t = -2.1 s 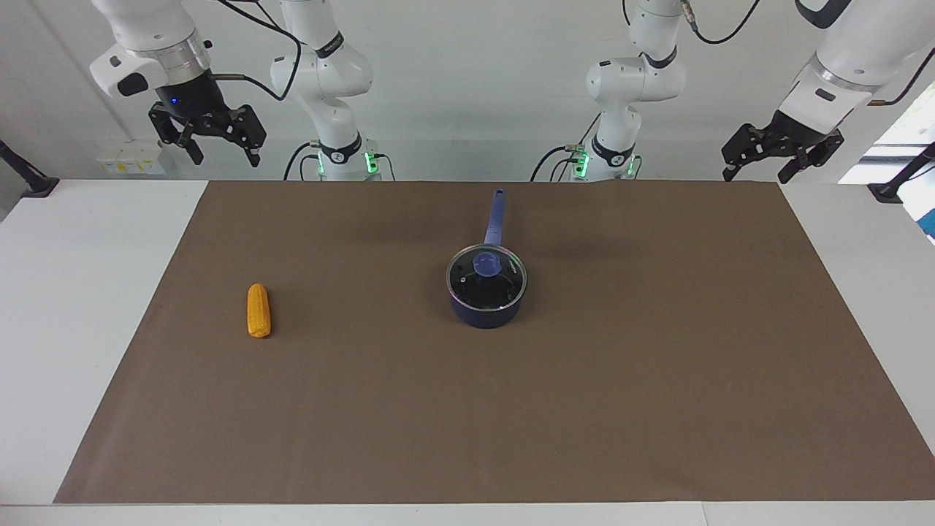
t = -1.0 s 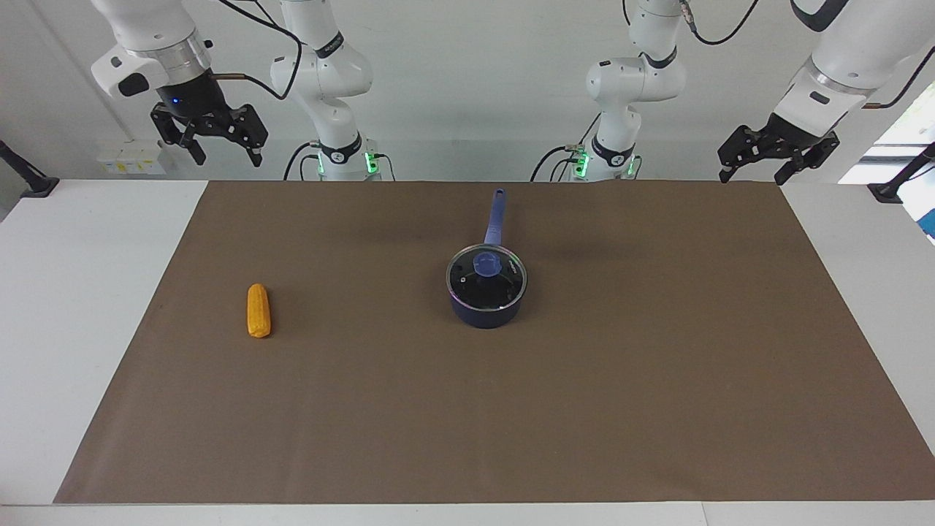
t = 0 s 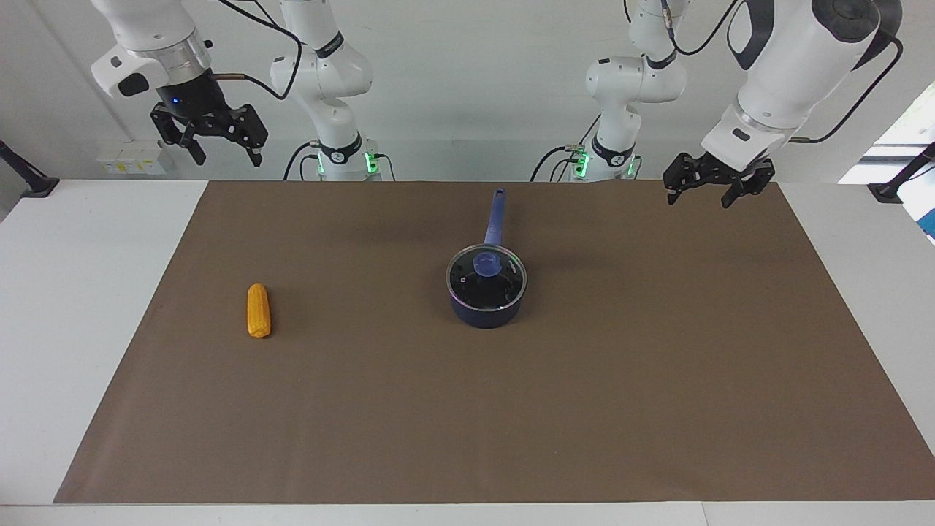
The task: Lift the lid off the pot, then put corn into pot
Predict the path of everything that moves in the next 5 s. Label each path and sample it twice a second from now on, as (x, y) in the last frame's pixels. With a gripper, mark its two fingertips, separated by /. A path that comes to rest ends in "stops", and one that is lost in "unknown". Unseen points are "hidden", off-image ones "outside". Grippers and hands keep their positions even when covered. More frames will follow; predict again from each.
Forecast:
yellow corn cob: (259, 311) (259, 311) (259, 311) (259, 311) (259, 311) (259, 312) (256, 317) (252, 309) (261, 291) (322, 249) (427, 250)
glass lid with blue knob: (486, 275) (486, 275) (486, 275) (486, 275) (486, 275) (486, 275) (486, 275) (486, 275) (502, 275) (564, 282) (634, 298)
robot's left gripper: (659, 204)/(709, 205) (615, 203)/(664, 203) (567, 219)/(614, 217) (512, 243)/(555, 238) (474, 261)/(514, 254) (465, 273)/(505, 267) (474, 275)/(499, 271) (480, 272)/(503, 267) (521, 273)/(542, 270) (574, 282)/(595, 281) (633, 296)/(654, 298)
robot's right gripper: (203, 161)/(256, 163) (210, 162)/(263, 162) (220, 245)/(272, 238) (229, 323)/(274, 309) (235, 329)/(276, 314) (249, 327)/(269, 320) (246, 329)/(264, 323) (251, 315)/(271, 311) (272, 267)/(292, 264) (338, 252)/(358, 250) (428, 257)/(447, 256)

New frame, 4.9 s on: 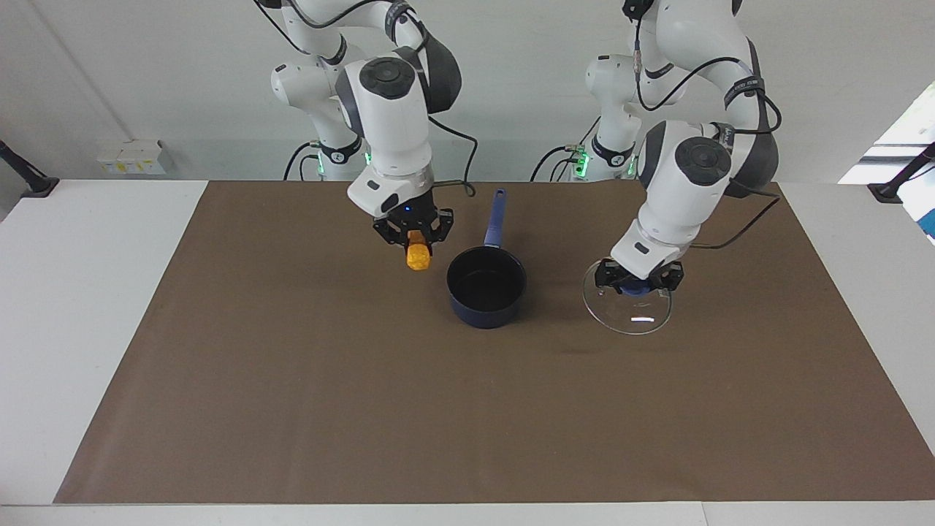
yellow corn cob: (418, 248) (450, 254) (495, 270) (491, 279) stops
glass lid with blue knob: (628, 297) (649, 301) (690, 320) (698, 342) stops
robot's left gripper: (618, 293)/(639, 294) (659, 306)/(680, 310) (686, 327)/(707, 331) (690, 338)/(711, 341) (681, 339)/(725, 345) (678, 333)/(723, 337) (692, 297)/(739, 300) (711, 248)/(759, 248) (713, 215)/(762, 216) (720, 196)/(770, 196) (719, 196)/(770, 196)
robot's right gripper: (406, 254)/(425, 253) (471, 269)/(488, 267) (482, 283)/(498, 280) (480, 286)/(496, 283) (483, 292)/(498, 288) (477, 295)/(498, 289) (455, 286)/(498, 278) (365, 248)/(416, 247) (292, 192)/(345, 194) (237, 156)/(291, 159) (208, 152)/(260, 156)

